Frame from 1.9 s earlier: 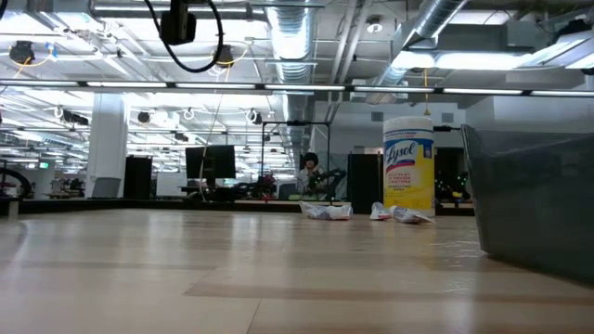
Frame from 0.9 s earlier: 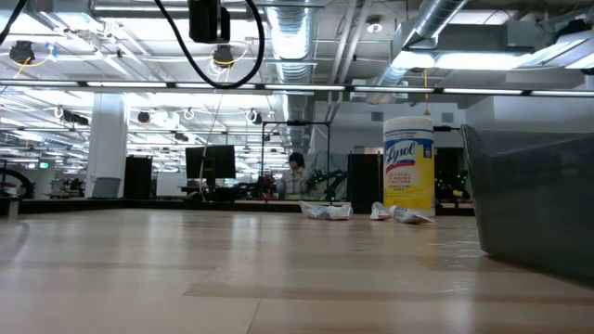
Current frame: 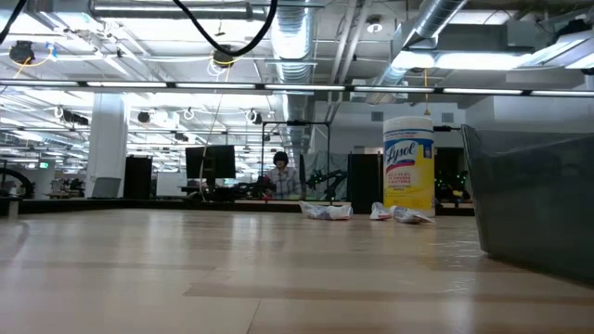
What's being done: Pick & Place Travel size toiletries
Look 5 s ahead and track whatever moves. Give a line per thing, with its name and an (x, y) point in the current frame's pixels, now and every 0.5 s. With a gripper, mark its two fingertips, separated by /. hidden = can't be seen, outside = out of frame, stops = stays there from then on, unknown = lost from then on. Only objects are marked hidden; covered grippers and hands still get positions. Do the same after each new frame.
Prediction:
robot's left gripper: outside outside outside outside outside outside outside (287, 136)/(305, 112) (281, 140)/(295, 126) (310, 162)/(320, 156) (330, 187)/(333, 189)

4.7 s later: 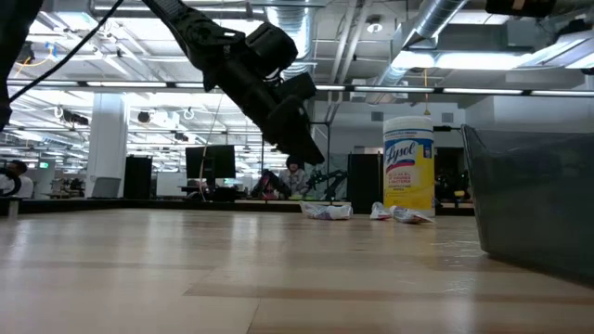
white travel toothpaste tube: (317, 212) (317, 212) (318, 212) (302, 211) (298, 211) (298, 211) (300, 211) (301, 210) (298, 210) (307, 164) (318, 94)
robot's left gripper: (317, 164)/(323, 161) (341, 194)/(344, 199) (341, 210)/(342, 219) (324, 215)/(320, 223) (321, 162)/(330, 164) (268, 190)/(295, 185) (276, 215)/(305, 207) (273, 227)/(300, 221) (273, 230)/(284, 228) (286, 194)/(292, 191) (311, 62)/(315, 54)

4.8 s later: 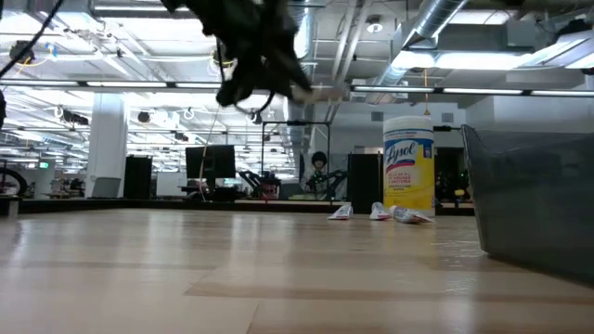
white travel toothpaste tube: (318, 94) hidden hidden hidden hidden hidden hidden hidden (559, 226) stops
robot's left gripper: (302, 109)/(307, 103) outside outside outside outside outside outside outside outside outside outside
robot's right gripper: outside outside outside outside outside outside outside outside (456, 59)/(457, 80) (411, 159)/(431, 164) (387, 207)/(412, 207)

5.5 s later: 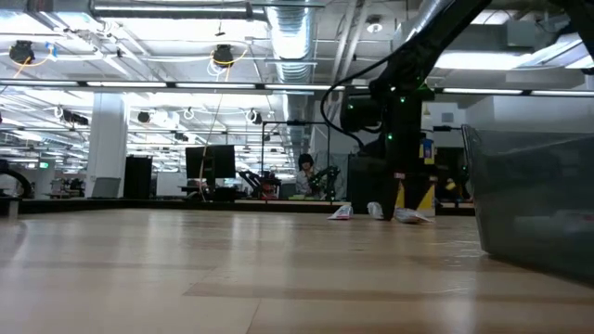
white travel toothpaste tube: (411, 216) (444, 217) (477, 218) (477, 218) (475, 218) (458, 189) (458, 75) (508, 22) (538, 6) (566, 234) (566, 243)
robot's right gripper: (388, 217)/(406, 216) (397, 217)/(398, 217) (450, 170)/(454, 169) (515, 206)/(527, 203) (526, 233)/(530, 230) (497, 209)/(499, 208) (466, 92)/(469, 96) outside outside outside outside

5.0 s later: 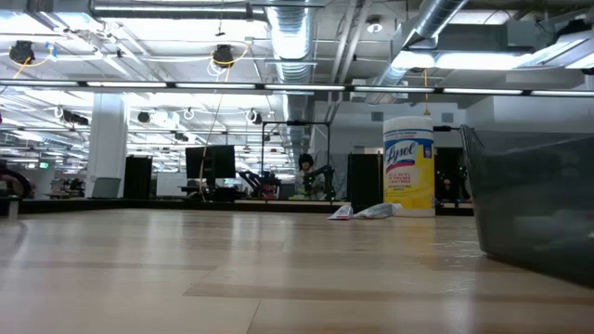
white travel toothpaste tube: (378, 212) (378, 212) (378, 212) (378, 212) (378, 212) (378, 212) (377, 212) (374, 212) (373, 206) (367, 181) hidden
robot's right gripper: outside (425, 83)/(435, 93) (371, 150)/(399, 156) (379, 179)/(403, 182) (376, 189)/(398, 193) (374, 191)/(393, 196) (356, 211)/(374, 218) (364, 216)/(371, 218) (370, 218)/(370, 218) (365, 169)/(365, 169) (425, 58)/(425, 58)

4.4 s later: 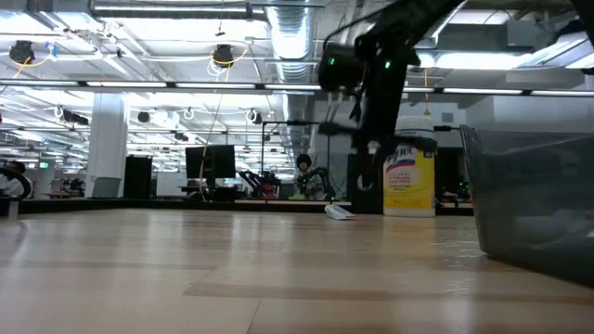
white travel toothpaste tube: (340, 212) (340, 212) (340, 212) (340, 212) (340, 212) (340, 212) (340, 212) (340, 212) (341, 212) (344, 212) (348, 148)
white travel toothpaste tube: (367, 181) hidden hidden hidden (555, 243) stops
robot's right gripper: (366, 185)/(366, 185) (402, 85)/(402, 85) outside outside outside (381, 91)/(401, 101) (328, 150)/(359, 158) (324, 212)/(355, 214) (337, 220)/(354, 220) (347, 221)/(354, 221) (347, 164)/(351, 165)

